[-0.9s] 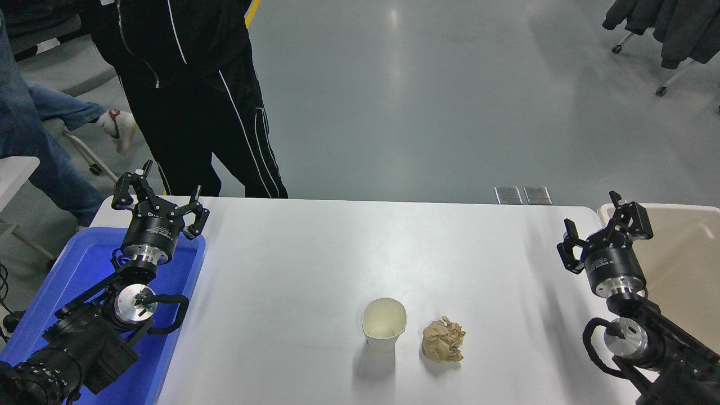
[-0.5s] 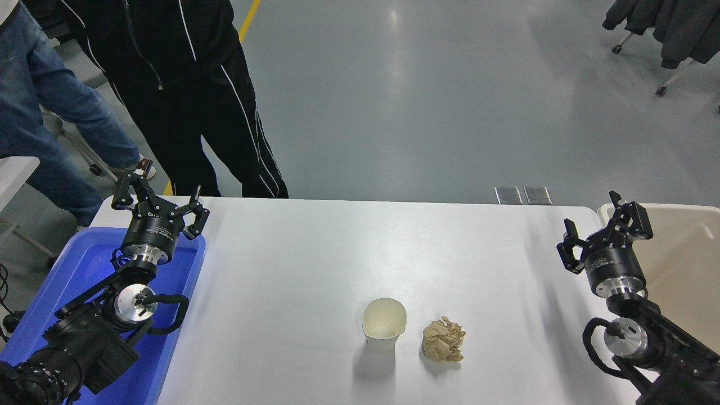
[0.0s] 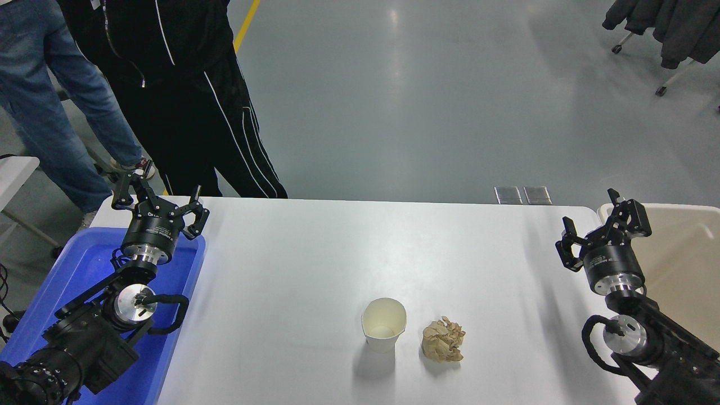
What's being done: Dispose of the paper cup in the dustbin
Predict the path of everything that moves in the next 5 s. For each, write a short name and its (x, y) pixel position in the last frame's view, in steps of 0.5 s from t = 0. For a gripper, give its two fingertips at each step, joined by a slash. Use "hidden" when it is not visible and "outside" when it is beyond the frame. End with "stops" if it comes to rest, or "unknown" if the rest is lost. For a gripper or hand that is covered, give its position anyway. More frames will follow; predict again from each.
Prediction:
white paper cup: (384, 323) (384, 323) (384, 323) (384, 323) (384, 323) (384, 323) (383, 323) (381, 320) (379, 296) (376, 260) (377, 214)
robot's right gripper: (612, 187)/(570, 213) (592, 165)/(552, 196) (510, 177)/(507, 216) (428, 230)/(461, 241) (369, 300)/(402, 273) (377, 318)/(404, 285) (376, 320)/(387, 306) (384, 316)/(384, 316) (381, 308)/(381, 308) (382, 247)/(382, 247) (379, 206)/(379, 206)

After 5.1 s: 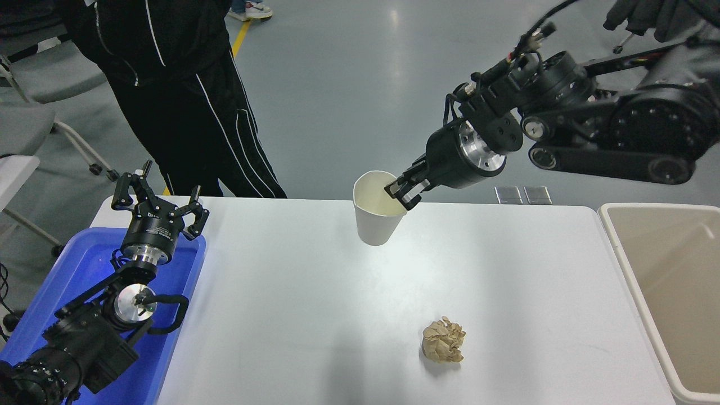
white paper cup: (379, 207) (466, 162) (585, 126) (662, 177) (699, 223) (708, 268) (701, 294) hidden hidden hidden hidden
robot's right gripper: (385, 196)/(385, 196) (479, 156)/(479, 156) (621, 130)/(621, 130) (699, 189)/(699, 189) (719, 245)/(719, 245) outside outside outside outside (714, 253)/(691, 292) (660, 188)/(618, 219)

